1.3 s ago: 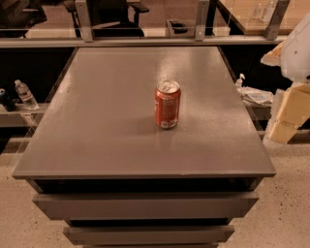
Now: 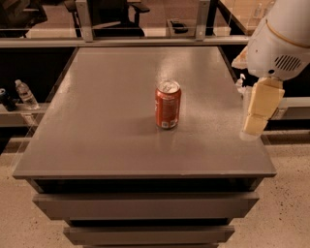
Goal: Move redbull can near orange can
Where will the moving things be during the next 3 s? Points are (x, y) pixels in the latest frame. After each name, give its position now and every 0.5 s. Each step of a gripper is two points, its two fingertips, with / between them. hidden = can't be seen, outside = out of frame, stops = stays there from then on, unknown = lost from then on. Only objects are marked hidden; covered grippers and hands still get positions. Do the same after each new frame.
white robot gripper with yellow fingers: (248, 138)/(247, 115) (234, 126)/(233, 105) (224, 114)/(222, 96) (212, 109)/(211, 92) (199, 104)/(199, 87) (187, 104)/(186, 87) (172, 113)/(173, 94)

